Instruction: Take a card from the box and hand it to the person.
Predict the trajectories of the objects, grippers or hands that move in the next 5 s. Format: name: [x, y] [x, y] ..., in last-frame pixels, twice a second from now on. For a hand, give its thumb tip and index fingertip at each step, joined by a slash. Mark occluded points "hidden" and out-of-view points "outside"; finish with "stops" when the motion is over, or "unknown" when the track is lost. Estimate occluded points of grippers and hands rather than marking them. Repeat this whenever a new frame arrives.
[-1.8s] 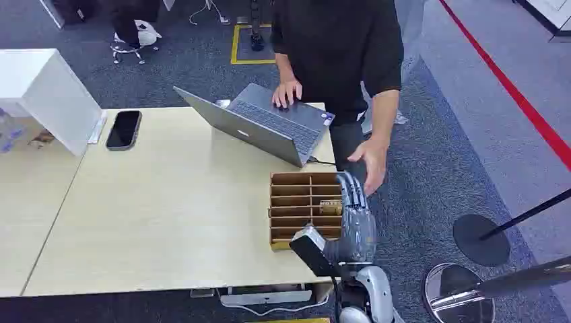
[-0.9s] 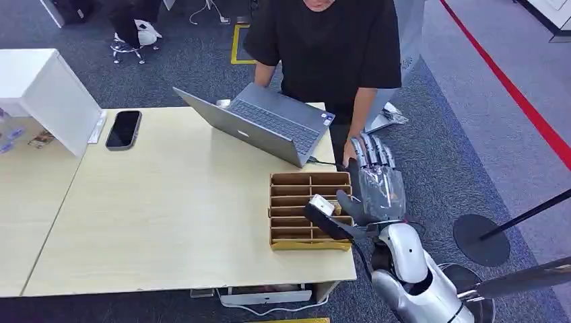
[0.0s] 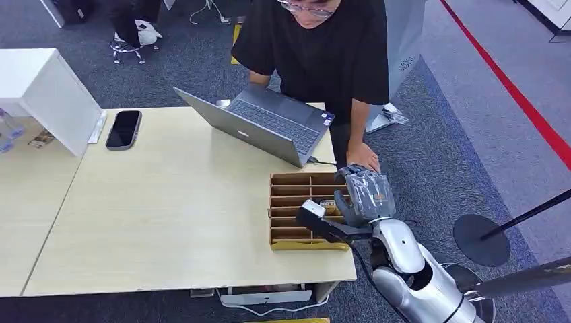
five-fingered robot hand: [338, 191]/[335, 175] [335, 196]/[333, 180] [334, 205]/[333, 185] [334, 212]/[332, 189] [334, 211]/[330, 188] [331, 211]/[328, 188] [328, 209]/[325, 191] [327, 209]/[324, 192] [328, 210]/[325, 194] stops

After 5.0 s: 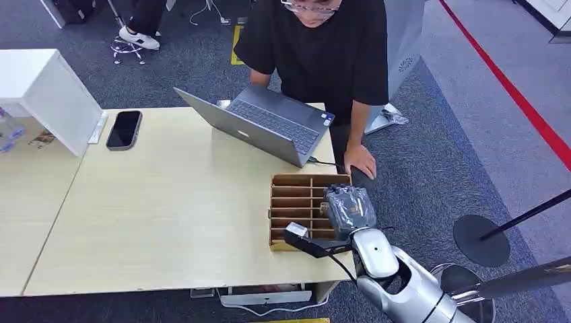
five-fingered robot hand: [329, 211]/[326, 197] [328, 211]/[326, 198] [328, 213]/[325, 201] [328, 211]/[325, 201] [328, 205]/[325, 195] [332, 192]/[328, 180] [344, 173]/[339, 160] [360, 158]/[356, 144] [368, 158]/[366, 143] [371, 161]/[368, 145] [368, 163]/[366, 149]
human hand on the left: outside outside outside outside outside outside outside outside outside [285, 80]/[283, 87] [310, 92]/[306, 97]
human hand on the right: [348, 174]/[372, 178] [348, 174]/[372, 178] [348, 174]/[372, 178] [348, 173]/[372, 178] [347, 171]/[371, 178] [347, 170]/[370, 177] [347, 168]/[369, 176] [354, 161]/[373, 171] [373, 149]/[386, 164] [377, 149]/[391, 166] [384, 153]/[393, 168]

